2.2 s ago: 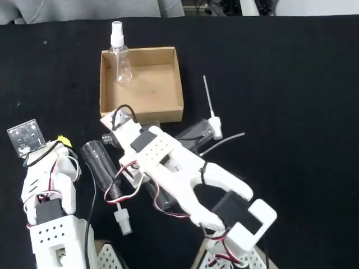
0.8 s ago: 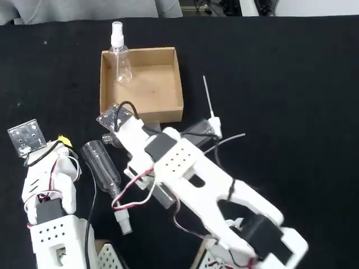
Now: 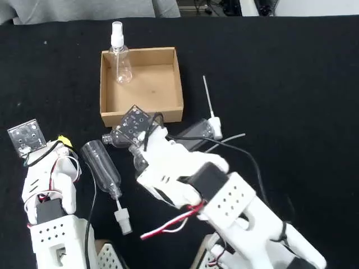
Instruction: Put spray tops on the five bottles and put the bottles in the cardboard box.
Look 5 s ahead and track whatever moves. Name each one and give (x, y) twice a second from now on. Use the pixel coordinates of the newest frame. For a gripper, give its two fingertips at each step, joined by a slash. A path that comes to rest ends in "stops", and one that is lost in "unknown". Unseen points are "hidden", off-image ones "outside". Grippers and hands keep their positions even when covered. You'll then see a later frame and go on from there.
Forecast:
clear plastic bottle: (147, 167) (173, 149) (200, 132) (226, 114) (232, 111) (236, 108) stops
left gripper: (62, 136)/(57, 138) (63, 136)/(59, 138) (64, 135)/(60, 138) (66, 135)/(61, 137) (73, 139)/(68, 141) (81, 142)/(76, 143) (93, 143)/(86, 144) (103, 154)/(94, 155) (114, 165)/(101, 165) (126, 183)/(101, 180) (124, 204)/(101, 199)
right gripper: (136, 171)/(157, 157) (161, 151)/(185, 143) (186, 131)/(212, 128) (211, 111)/(240, 113) (217, 107)/(245, 110) (222, 104)/(250, 108) stops

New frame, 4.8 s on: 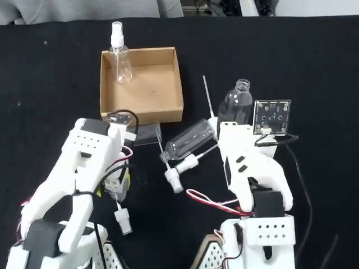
white spray top with tube: (119, 206) (119, 206) (116, 209) (112, 206) (107, 204) (96, 196) (79, 185) (71, 179) stops
clear plastic bottle: (102, 168) (102, 168) (101, 167) (103, 160) (105, 152) (101, 145) (94, 139) (90, 134) stops
clear plastic bottle: (134, 136) (134, 136) (134, 136) (134, 137) (134, 138) (134, 140) (132, 142) stops
left gripper: (123, 198)/(99, 193) (126, 214)/(104, 207) (127, 219)/(109, 211) (122, 213)/(106, 207) (116, 206)/(104, 203) (106, 195)/(95, 194) (93, 181)/(83, 181) (83, 178)/(74, 178) (76, 177)/(69, 179) (69, 176)/(63, 179) (66, 181)/(60, 185)

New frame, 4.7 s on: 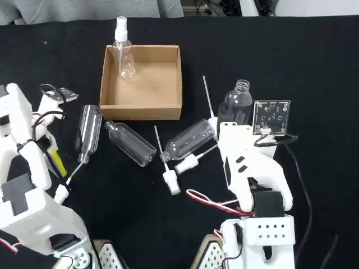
white spray top with tube: (70, 179) (69, 180) (68, 180) (65, 178) (59, 173) (46, 162) (42, 158) (40, 157) stops
clear plastic bottle: (89, 133) (89, 133) (89, 133) (88, 133) (86, 132) (81, 128) (79, 127) stops
left gripper: (66, 175)/(60, 179) (66, 185)/(59, 190) (67, 195)/(59, 201) (63, 200)/(54, 205) (53, 196)/(44, 197) (43, 179)/(32, 183) (38, 172)/(28, 177) (35, 167)/(25, 172) (32, 163)/(22, 167) (17, 164)/(11, 170) (7, 164)/(3, 172)

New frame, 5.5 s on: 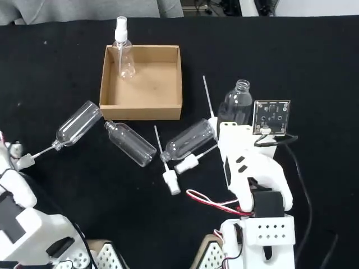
clear plastic bottle: (236, 108) (236, 108) (236, 108) (236, 108) (236, 108) (236, 108) (236, 109) (229, 113) (221, 116) (213, 119) (201, 123)
white spray top with tube: (38, 155) (39, 158) (40, 162) (40, 165) (14, 165) (2, 164) (2, 150) (17, 134) (36, 118) (50, 106) (68, 105)
clear plastic bottle: (77, 125) (80, 131) (84, 137) (86, 141) stops
white spray top with tube: (201, 155) (201, 155) (203, 159) (206, 164) stops
left gripper: (17, 159)/(12, 170) (26, 158)/(23, 168) (29, 159)/(26, 168) (29, 162)/(26, 170) (3, 161)/(1, 168) outside outside outside (5, 96)/(8, 106) (17, 84)/(20, 95) (36, 83)/(38, 94)
right gripper: (222, 104)/(250, 108) (222, 104)/(250, 108) (222, 104)/(250, 108) (222, 104)/(250, 108) (222, 104)/(250, 108) (222, 104)/(250, 108) (222, 105)/(249, 109) (215, 110)/(242, 112) (206, 114)/(234, 114) (199, 118)/(225, 115) (187, 125)/(213, 117)

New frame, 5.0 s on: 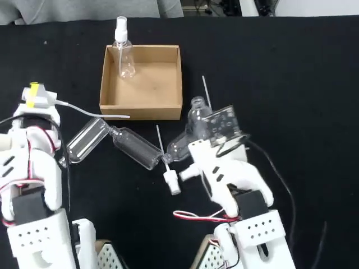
clear plastic bottle: (201, 123) (184, 133) (169, 142) (163, 146) (161, 148) (157, 151) stops
white spray top with tube: (68, 105) (71, 111) (73, 117) (75, 119) (78, 121) (85, 122) (102, 128) (116, 132) (126, 134) (132, 136) (134, 138)
left gripper: (36, 83)/(38, 94) (38, 91)/(41, 101) (41, 97)/(43, 106) (44, 100)/(45, 109) (48, 101)/(49, 110) (57, 100)/(57, 110) (81, 101)/(77, 111) (104, 108)/(99, 117) (117, 112)/(111, 121) (127, 115)/(118, 124) (129, 116)/(117, 125)
right gripper: (187, 125)/(213, 117) (171, 138)/(193, 120) (157, 149)/(175, 125) (151, 154)/(166, 128) (149, 155)/(163, 129) (145, 160)/(156, 132) stops

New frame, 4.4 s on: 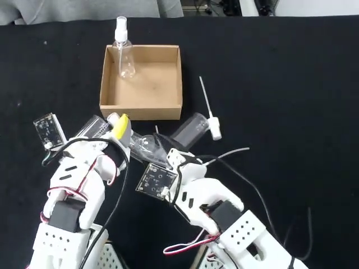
clear plastic bottle: (156, 152) (157, 151) (157, 151) (158, 150) (159, 149) (160, 147) (161, 147) (161, 146) (160, 142) (154, 152) (154, 153)
white spray top with tube: (132, 136) (133, 138) (135, 139) (137, 139) (139, 138) (141, 137) (142, 137) (142, 137) (141, 127) (135, 137) (138, 138)
left gripper: (126, 115)/(118, 123) (129, 116)/(117, 125) (131, 117)/(116, 126) (134, 119)/(118, 128) (136, 121)/(123, 130) (138, 124)/(128, 133) (117, 114)/(103, 127) (91, 101)/(71, 119) (91, 99)/(73, 116) (105, 101)/(85, 115) (112, 101)/(90, 112)
right gripper: (144, 161)/(155, 133) (145, 160)/(155, 133) (145, 160)/(156, 132) (146, 159)/(157, 132) (147, 157)/(159, 131) (148, 156)/(160, 130) (148, 156)/(161, 129) (149, 155)/(161, 129) (144, 149)/(161, 122) (136, 158)/(151, 128) (136, 158)/(152, 128)

